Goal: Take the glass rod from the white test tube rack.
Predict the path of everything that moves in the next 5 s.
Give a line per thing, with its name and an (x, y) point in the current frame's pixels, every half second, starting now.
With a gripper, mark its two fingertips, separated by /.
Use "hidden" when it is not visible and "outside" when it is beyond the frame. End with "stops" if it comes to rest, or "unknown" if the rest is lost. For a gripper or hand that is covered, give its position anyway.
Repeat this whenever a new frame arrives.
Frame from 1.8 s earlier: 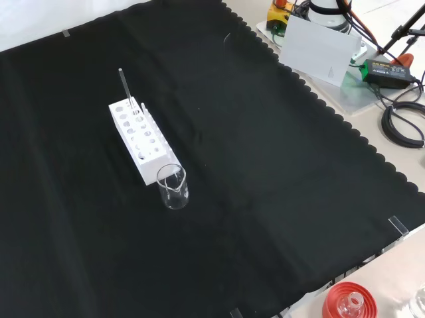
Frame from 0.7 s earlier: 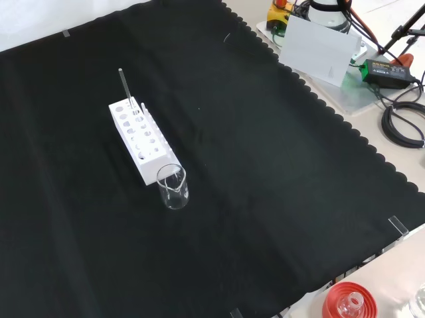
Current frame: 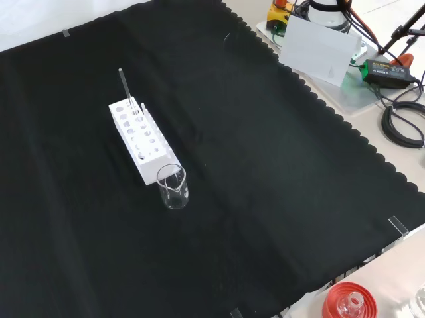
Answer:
robot gripper: outside outside outside outside outside outside outside outside outside (98, 8)/(150, 10) (92, 20)/(142, 22)

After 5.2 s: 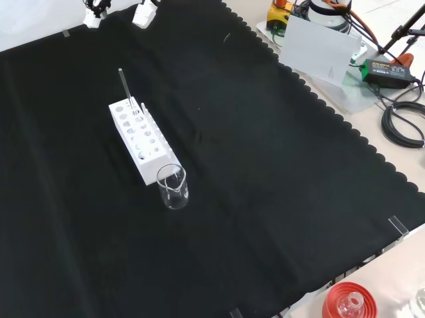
robot gripper: (91, 25)/(139, 26) (91, 36)/(139, 35) (94, 47)/(141, 44) (98, 57)/(143, 53) (100, 68)/(144, 63) (102, 74)/(145, 68) (104, 83)/(147, 77) (111, 89)/(149, 83) (117, 91)/(147, 87) (120, 89)/(143, 84) (126, 82)/(137, 80)

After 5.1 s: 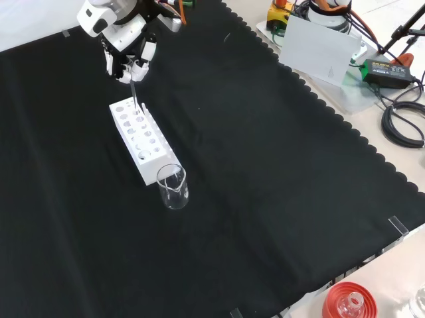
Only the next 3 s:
glass rod: (134, 97) (133, 95) (135, 88) (136, 81) (137, 74) (138, 66) (139, 58)
robot gripper: (127, 80)/(135, 79) (127, 79)/(135, 77) (129, 71)/(138, 70) (132, 64)/(140, 63) (134, 55)/(143, 53) (135, 44)/(145, 43) (137, 33)/(147, 32)

